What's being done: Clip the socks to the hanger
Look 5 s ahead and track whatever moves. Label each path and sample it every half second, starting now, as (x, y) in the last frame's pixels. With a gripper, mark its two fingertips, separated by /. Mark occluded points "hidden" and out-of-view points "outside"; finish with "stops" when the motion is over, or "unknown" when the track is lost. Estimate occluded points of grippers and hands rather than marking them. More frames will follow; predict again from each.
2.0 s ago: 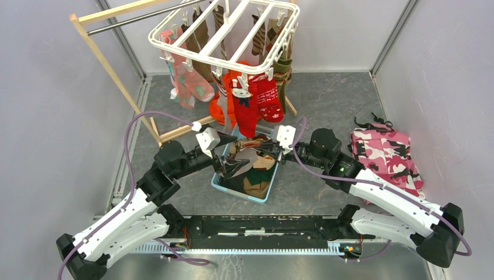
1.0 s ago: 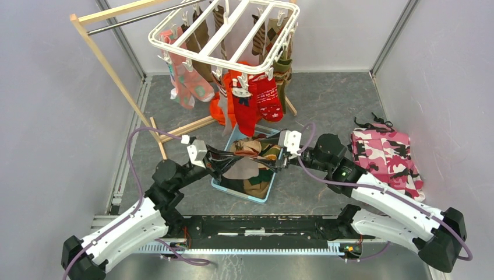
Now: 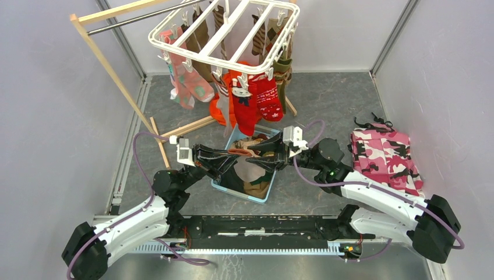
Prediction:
grey sock with orange striped cuff: (249, 166) (250, 165) (253, 161) (258, 154) (258, 154) (258, 155) (258, 155) (258, 155) (256, 153) (254, 152) (233, 140)
robot's left gripper: (241, 151)/(241, 151) (242, 150)/(242, 150) (226, 131)/(234, 145) (206, 103)/(211, 111) (184, 83)/(192, 92) (184, 65)/(192, 77) (186, 57)/(193, 68) (188, 51)/(195, 64) (191, 50)/(196, 60) (193, 53)/(194, 56) (195, 55)/(196, 58)
robot's right gripper: (246, 159)/(247, 148) (245, 155)/(246, 150) (246, 145)/(246, 145) (252, 136)/(252, 136) (250, 138)/(250, 138) (250, 139)/(250, 139) (250, 139)/(250, 139) (249, 139)/(249, 139) (249, 139)/(249, 139) (249, 139)/(249, 139) (225, 123)/(225, 123)

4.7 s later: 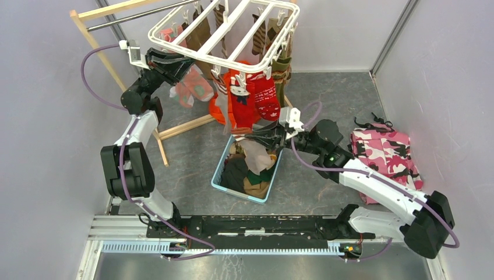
grey sock with orange striped cuff: (253, 152) (220, 130) (214, 112) (207, 105) (208, 103) stops
robot's right gripper: (245, 135)/(245, 135) (206, 106)/(206, 106) (201, 89)/(201, 89) (198, 83)/(198, 83) (202, 81)/(202, 81) stops

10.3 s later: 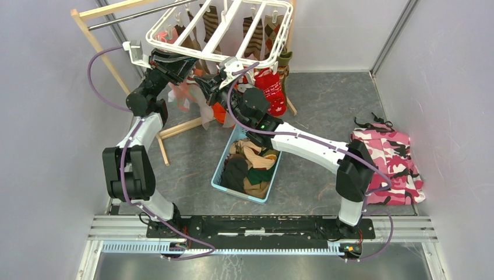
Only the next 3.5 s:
grey sock with orange striped cuff: (203, 100) (207, 95) (202, 94) (196, 92) (198, 90) stops
robot's left gripper: (197, 52)/(198, 55) (197, 52)/(198, 55) (196, 49)/(198, 57) (186, 52)/(194, 62) (169, 76)/(187, 82) (179, 125)/(197, 132) (168, 135)/(189, 134) unknown
robot's right gripper: (196, 76)/(196, 76) (199, 72)/(199, 72) (198, 72)/(199, 72) (200, 88)/(214, 78) (226, 125)/(242, 106) (289, 133)/(313, 123) (326, 123)/(355, 127) unknown

